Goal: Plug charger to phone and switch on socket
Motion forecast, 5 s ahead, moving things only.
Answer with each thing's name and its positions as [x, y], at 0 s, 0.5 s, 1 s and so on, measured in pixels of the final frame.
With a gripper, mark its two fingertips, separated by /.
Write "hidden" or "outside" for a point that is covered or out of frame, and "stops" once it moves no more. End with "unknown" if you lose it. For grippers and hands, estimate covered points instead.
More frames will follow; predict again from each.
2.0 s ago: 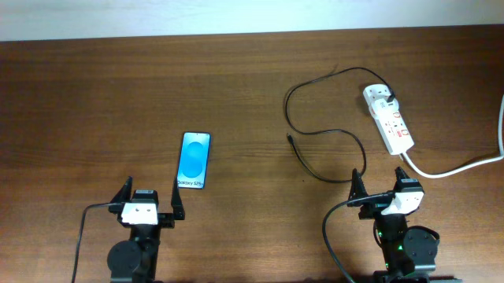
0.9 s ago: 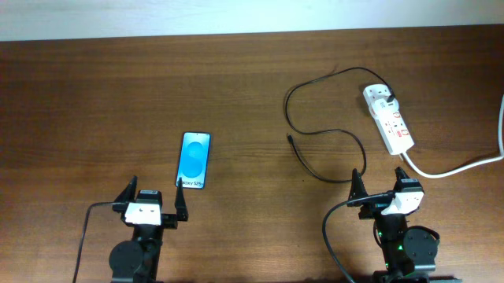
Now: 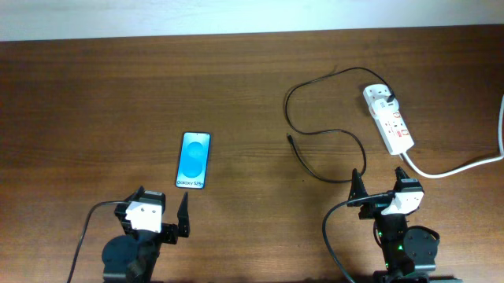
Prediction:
blue-screen smartphone: [194, 160] [194, 160] [194, 160] [194, 160] [194, 160] [196, 160] [200, 163] [217, 159] [234, 154] [247, 153] [239, 141]
robot's left gripper: [144, 187]/[185, 193] [147, 178]/[187, 183] [166, 173]/[201, 177] [171, 169]/[204, 172] [180, 159]/[212, 163] [186, 164]/[210, 166] [189, 166]/[214, 166] [198, 168]/[222, 161] [221, 162]/[239, 145] [240, 163]/[253, 141] [225, 156]/[241, 137]
robot's right gripper: [356, 170]/[396, 169] [357, 170]/[397, 169] [357, 170]/[397, 169] [357, 170]/[397, 169] [357, 170]/[397, 169] [357, 170]/[397, 169] [357, 170]/[397, 169] [357, 170]/[397, 169] [357, 170]/[397, 169] [314, 206]/[328, 189] [317, 167]/[338, 165]

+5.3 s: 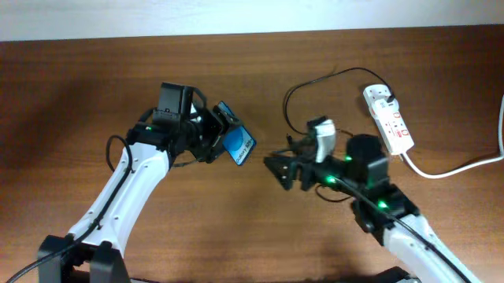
blue-screen smartphone: [234, 134] [242, 126] [244, 121] [258, 119] [264, 127] [262, 141] [244, 150] [236, 152] [237, 151] [230, 152] [212, 147]
robot's left gripper: [226, 144]/[240, 123] [237, 137]/[248, 114] [244, 135]/[255, 112] [243, 127]/[259, 97] [172, 184]/[207, 179] [224, 175]/[236, 145] [232, 167]/[232, 143] [229, 150]/[228, 138] [238, 153]/[237, 147] [236, 152]/[236, 151] [208, 143]/[209, 142]
robot's right gripper: [270, 161]/[293, 148] [242, 135]/[259, 127] [250, 128]/[254, 126] [252, 121]/[252, 121] [273, 133]/[273, 133] [275, 141]/[275, 142] [250, 149]/[250, 149] [244, 152]/[244, 153] [244, 152]/[244, 153] [244, 153]/[244, 157] [271, 135]/[289, 147]

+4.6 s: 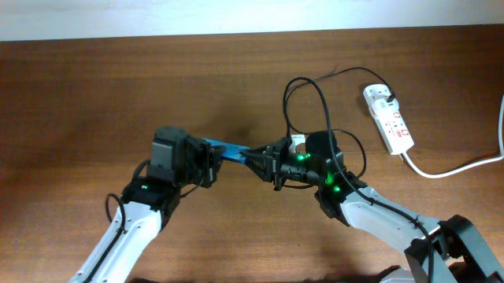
blue-screen smartphone: [226, 151] [208, 145] [212, 149] [222, 136] [230, 125] [229, 128] [228, 130] stops
black charger cable: [329, 127] [329, 127] [329, 127] [323, 139] [317, 148] [313, 146] [309, 144] stops
robot's left gripper: [224, 149]/[224, 148] [209, 144]/[209, 143] [213, 148]/[213, 148] [216, 147]/[216, 147] [233, 124]/[234, 123] [237, 128]/[237, 127] [230, 128]/[230, 128] stops
robot's right gripper: [242, 153]/[242, 158] [281, 140]/[304, 146] [283, 146]/[305, 136] [294, 148]/[294, 148] [277, 178]/[277, 178] [266, 172]/[266, 172] [262, 167]/[263, 167] [260, 170]/[260, 170] [261, 166]/[261, 166] stops

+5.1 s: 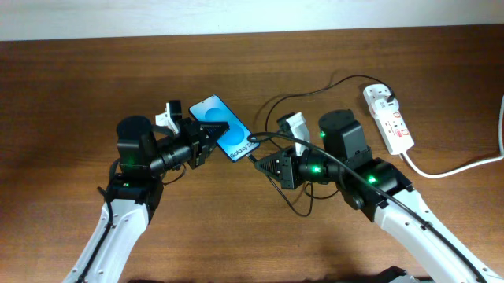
blue-screen smartphone: [224, 128] [225, 123] [223, 113] [222, 106] [228, 108] [243, 122] [231, 154] [238, 157] [232, 164] [231, 162] [241, 153]
black charger cable: [306, 141] [306, 141] [304, 135] [303, 134] [302, 137] [302, 145] [297, 160] stops
robot's left gripper: [228, 127]/[228, 126] [231, 123]/[231, 122] [229, 114]/[230, 114] [230, 108]/[230, 107] [233, 103]/[233, 103] [248, 122]/[248, 121] [234, 153]/[234, 153] [240, 158]/[241, 158] [230, 166]/[241, 160] [221, 166]/[235, 158] [224, 153]/[242, 149]
robot's right gripper: [258, 164]/[258, 164] [258, 159]/[258, 159] [256, 149]/[257, 149] [255, 142]/[255, 142] [252, 142]/[252, 142] [246, 165]/[252, 163] [281, 173]/[312, 165] [313, 188]/[352, 185] [311, 189]/[350, 187] stops

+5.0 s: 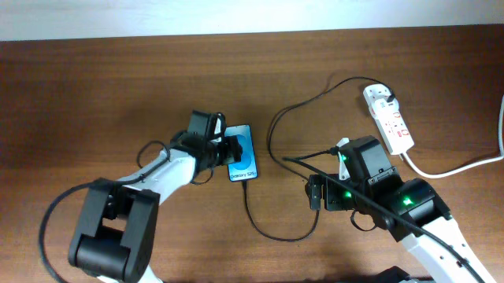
robot's left gripper: [224, 153]/[242, 149] [145, 201]/[177, 198] [95, 236]/[145, 229] [95, 242]/[145, 235] [95, 242]/[145, 234] [95, 241]/[145, 234] [95, 241]/[145, 234] [95, 241]/[145, 234] [95, 241]/[145, 234] [71, 273]/[119, 255] outside/[112, 262]
robot's right gripper: [309, 189]/[347, 187] [323, 196]/[324, 196] [382, 189]/[382, 189] [409, 124]/[409, 124] [405, 107]/[406, 107] [395, 114]/[395, 114] [394, 114]/[395, 114] [393, 115]/[393, 115] [378, 131]/[378, 131] [429, 120]/[429, 120] [426, 175]/[479, 190]

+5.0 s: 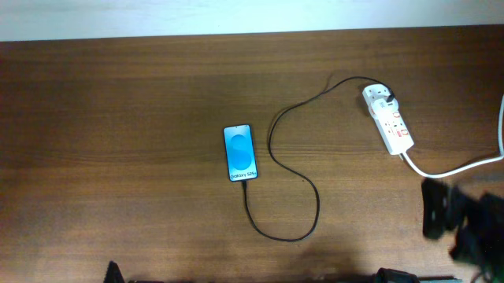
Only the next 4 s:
robot's left gripper: outside/[112, 262] outside/[112, 262] outside/[112, 262] outside/[112, 262] [58, 280]/[106, 257] [123, 176]/[165, 171] [128, 179]/[171, 177] stops
robot's right gripper: [426, 175]/[479, 190] [404, 255]/[468, 252] [354, 169]/[399, 156] [356, 170]/[396, 170] stops

